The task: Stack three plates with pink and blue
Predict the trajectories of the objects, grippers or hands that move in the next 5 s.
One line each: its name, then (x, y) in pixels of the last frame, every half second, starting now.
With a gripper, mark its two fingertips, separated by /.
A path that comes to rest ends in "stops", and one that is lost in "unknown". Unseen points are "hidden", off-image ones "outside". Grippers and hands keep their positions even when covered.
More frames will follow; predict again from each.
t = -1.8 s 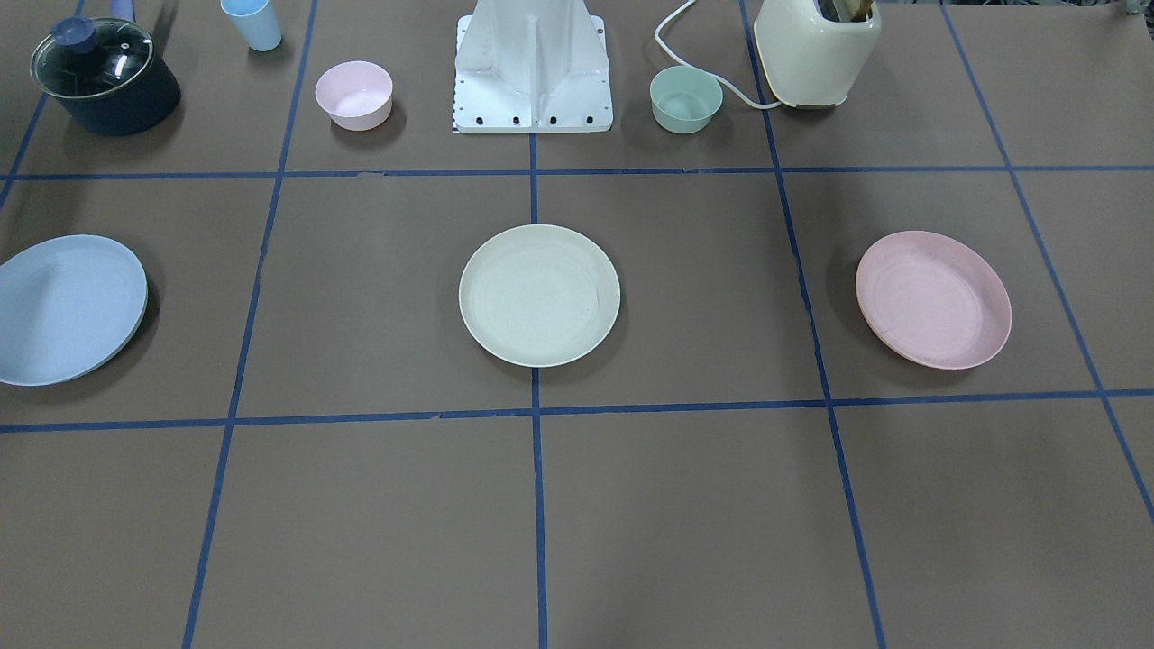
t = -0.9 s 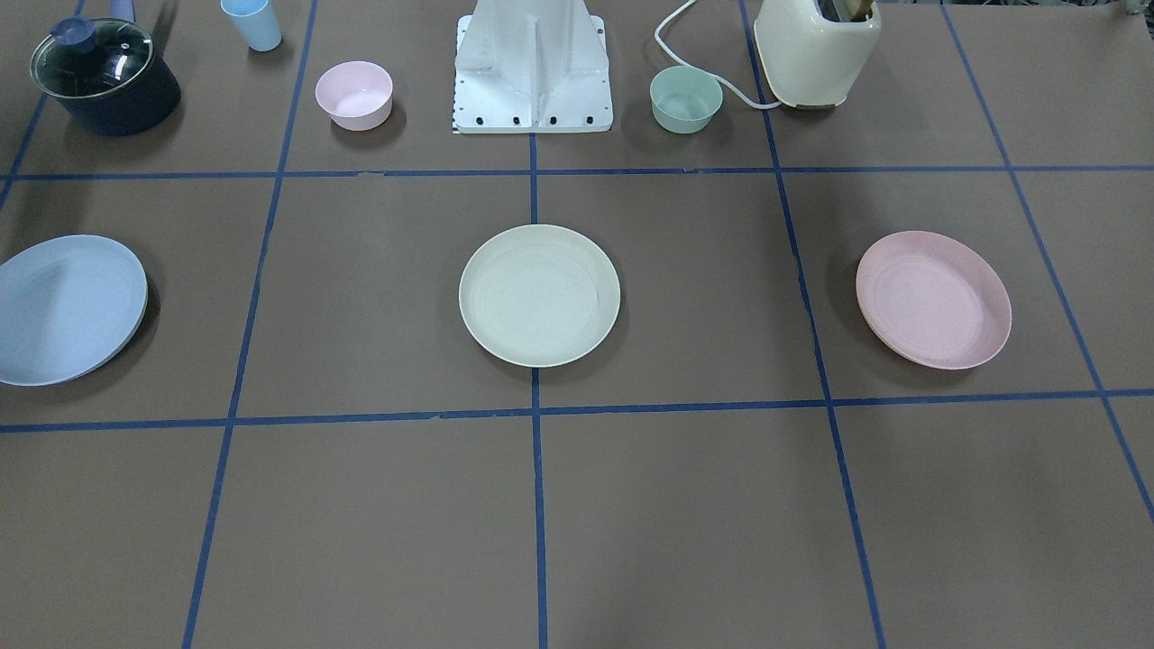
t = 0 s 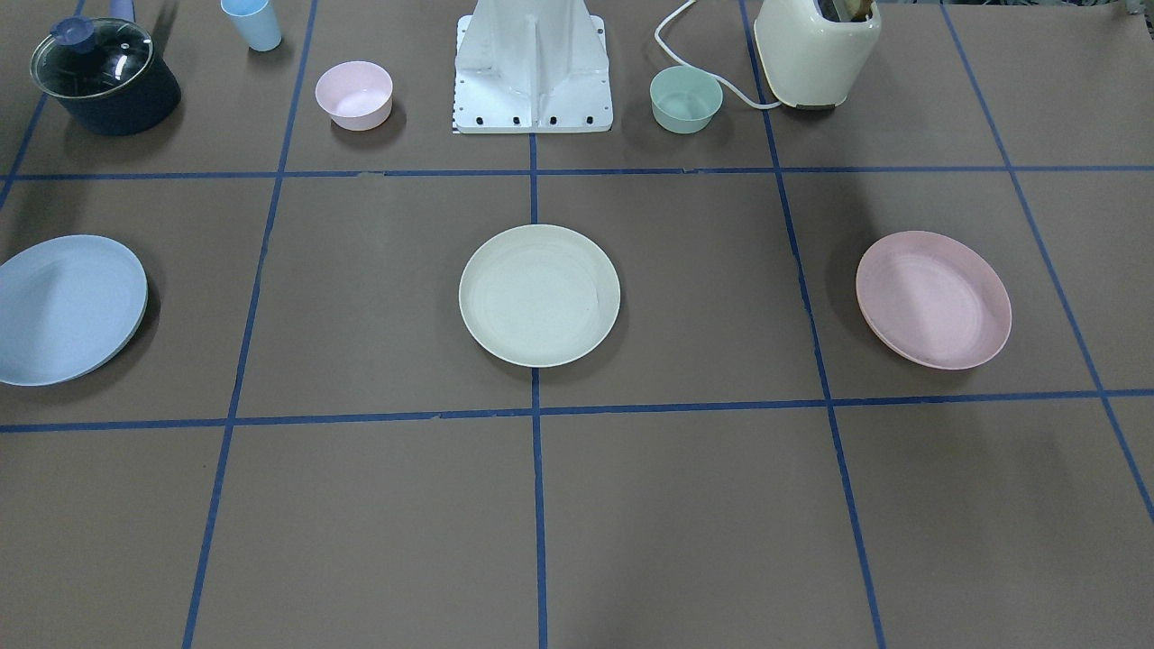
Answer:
pink plate: (934, 299) (934, 299) (934, 299) (934, 291) (934, 279) (927, 271) (912, 269) (808, 266) (697, 270) (630, 290) (580, 296)
robot's left gripper: outside (1078, 298)/(1026, 292) (1035, 299)/(990, 295) (1007, 300)/(983, 297) (993, 291)/(990, 291) (1016, 265)/(1014, 264) (1002, 273)/(999, 272) (894, 262)/(891, 262) (772, 260)/(769, 260) (709, 283)/(707, 283) (666, 289)/(663, 289)
robot's right gripper: outside outside outside outside outside outside outside outside (7, 301)/outside (1, 306)/outside outside

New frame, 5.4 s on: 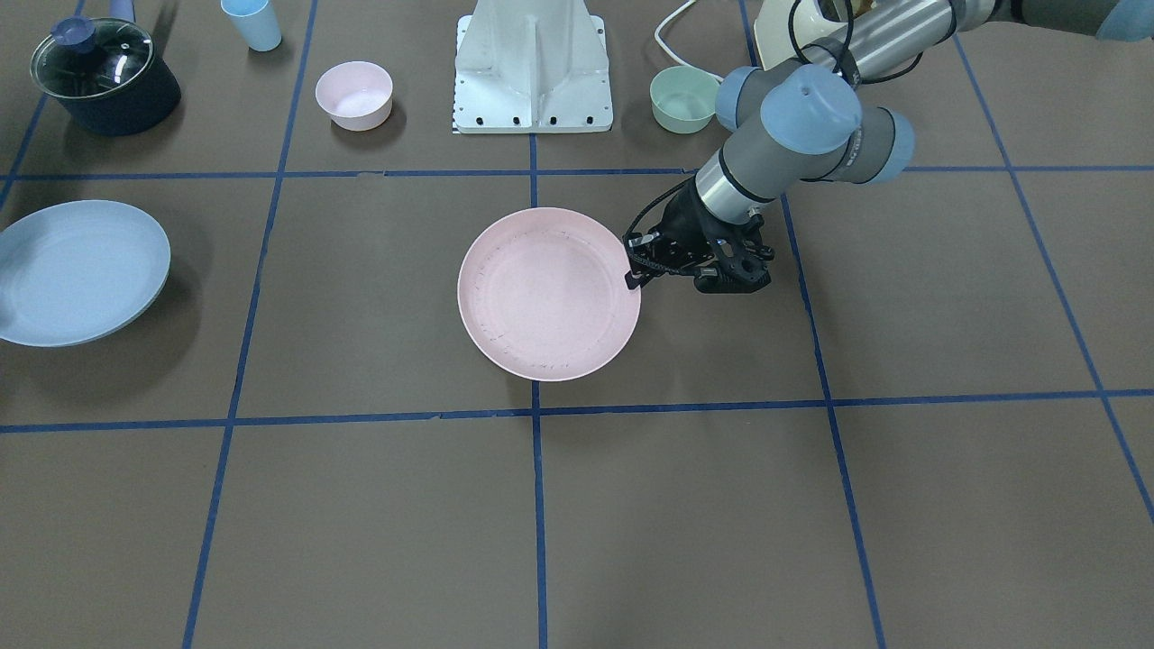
blue plate: (74, 272) (63, 261) (89, 257) (202, 273) (315, 288) (419, 299) (483, 287) (536, 279) (536, 284) stops
robot's left gripper: (632, 284)/(630, 284) (613, 273)/(610, 273) (616, 270)/(608, 270) (665, 261)/(615, 258) (758, 270)/(700, 260) (871, 264)/(808, 251) (943, 262)/(878, 251) (956, 257)/(890, 247) (961, 268)/(896, 259) (984, 275)/(917, 268) (1122, 290)/(1041, 282)
robot's right gripper: outside outside outside outside (152, 306)/(149, 307) (352, 299)/(349, 300) (437, 280)/(434, 280) (460, 273)/(457, 273) (443, 282)/(400, 285) (277, 275)/(194, 287) outside

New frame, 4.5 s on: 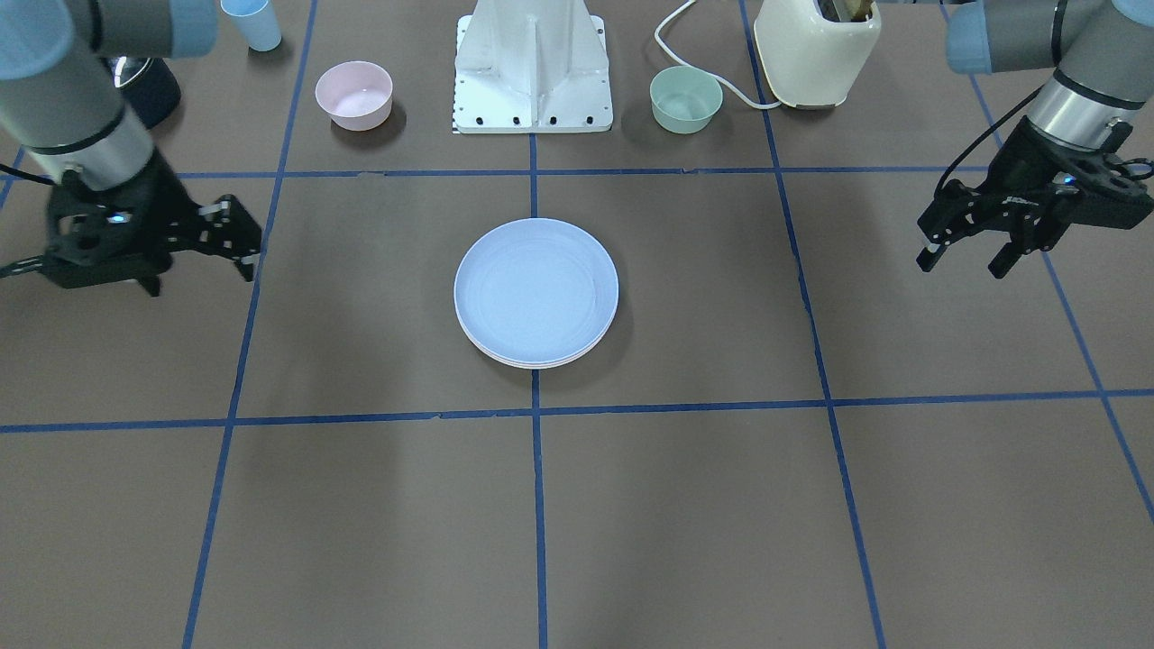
robot's left gripper: (990, 276)/(923, 269) (1137, 290)/(1054, 282) outside outside outside outside outside outside stops
robot's right gripper: (254, 275)/(169, 289) outside outside outside outside outside outside outside outside stops

